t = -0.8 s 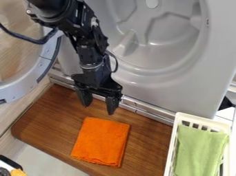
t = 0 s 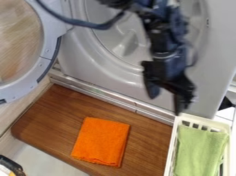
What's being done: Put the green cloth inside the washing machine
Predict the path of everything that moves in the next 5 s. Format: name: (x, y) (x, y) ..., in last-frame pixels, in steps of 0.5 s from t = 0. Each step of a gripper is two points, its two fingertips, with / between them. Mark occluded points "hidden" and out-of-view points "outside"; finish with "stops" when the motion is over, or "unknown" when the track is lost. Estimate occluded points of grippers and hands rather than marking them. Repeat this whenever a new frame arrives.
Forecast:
green cloth: (199, 153) (198, 153) (196, 153) (191, 153) (184, 154) (181, 143) (174, 99) (146, 55) (146, 53) (145, 52) (142, 54)
white plastic basket: (197, 154) (195, 154) (194, 154) (190, 154) (184, 154) (182, 154) stops
black robot gripper: (153, 98)/(178, 115) (162, 117)/(184, 136) (172, 136)/(190, 158) (173, 147)/(186, 167) (168, 152)/(177, 169) (168, 142)/(173, 150) (160, 96)/(165, 98) (131, 54)/(135, 58) (133, 56)/(138, 60) (134, 55)/(141, 59) (132, 39)/(150, 45)

